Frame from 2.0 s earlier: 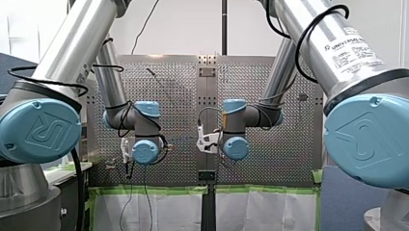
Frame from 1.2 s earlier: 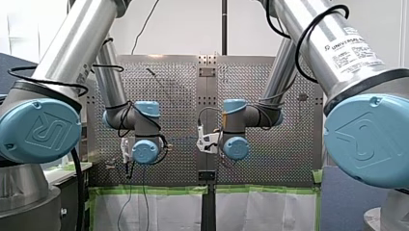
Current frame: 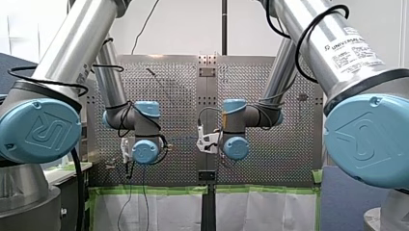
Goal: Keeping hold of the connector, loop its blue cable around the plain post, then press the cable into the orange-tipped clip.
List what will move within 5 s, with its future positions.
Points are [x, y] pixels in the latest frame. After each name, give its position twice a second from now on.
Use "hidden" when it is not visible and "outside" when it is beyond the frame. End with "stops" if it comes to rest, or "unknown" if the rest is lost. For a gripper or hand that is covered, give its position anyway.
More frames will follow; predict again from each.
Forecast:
blue cable with connector: [144, 175] [144, 175] [144, 175] [144, 175] [144, 176] [145, 177] [145, 179] [145, 180] [142, 181] [138, 170] [142, 160]
robot's left gripper: [161, 141] [161, 141] [161, 141] [161, 141] [161, 141] [161, 141] [161, 155] [161, 156] [159, 156] [148, 144] [151, 122]
robot's right gripper: [219, 136] [219, 136] [219, 136] [219, 136] [219, 136] [219, 136] [219, 136] [210, 147] [211, 161] [208, 140] [203, 107]

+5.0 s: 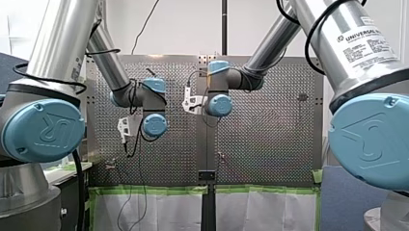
blue cable with connector: [142, 160] [140, 146] [137, 137] [132, 131] [128, 125] [125, 120] [125, 121] [126, 126] [130, 132] [137, 138] [142, 143]
robot's left gripper: [151, 122] [151, 97] [143, 71] [131, 39] [127, 49] [121, 54] [120, 61] [131, 72] [135, 81] [135, 87] [136, 87]
robot's right gripper: [203, 107] [205, 72] [211, 63] [212, 64] [210, 59] [209, 61] [208, 68] [210, 71] [209, 81] [205, 99] [202, 120]

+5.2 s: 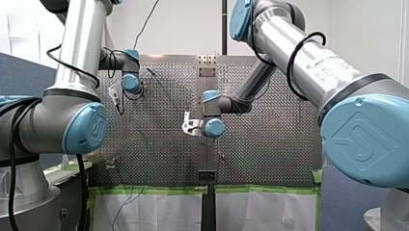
blue cable with connector: [143, 144] [142, 144] [144, 138] [150, 139] [154, 140] [156, 137] [158, 135] [159, 133] [158, 130] [156, 127] [156, 126]
robot's right gripper: [200, 128] [200, 147] [205, 171] [219, 203] outside [244, 228] [247, 211] [251, 209] [249, 187] [249, 166] [251, 148]

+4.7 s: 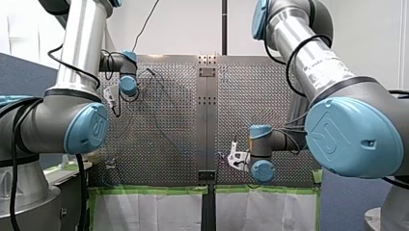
robot's left gripper: [131, 92] [131, 92] [131, 92] [129, 97] [127, 104] [126, 110] [128, 114] [129, 113] [130, 110] [128, 109] [124, 107]
robot's right gripper: [250, 157] [252, 150] [254, 161] [254, 168] stops

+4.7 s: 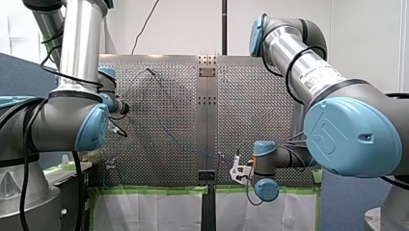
robot's left gripper: [126, 110] [125, 105] [124, 95] [121, 67] [126, 38] [136, 36] [147, 39] [154, 50] [150, 63] [145, 62] [142, 63]
robot's right gripper: [253, 167] [253, 167] [252, 167] [250, 167] [247, 167] stops

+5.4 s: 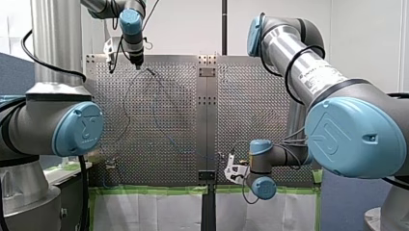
robot's left gripper: [138, 64] [137, 64] [147, 60] [160, 66] [169, 78] [169, 81] [164, 82] [163, 89] [164, 85] [161, 92] [156, 93]

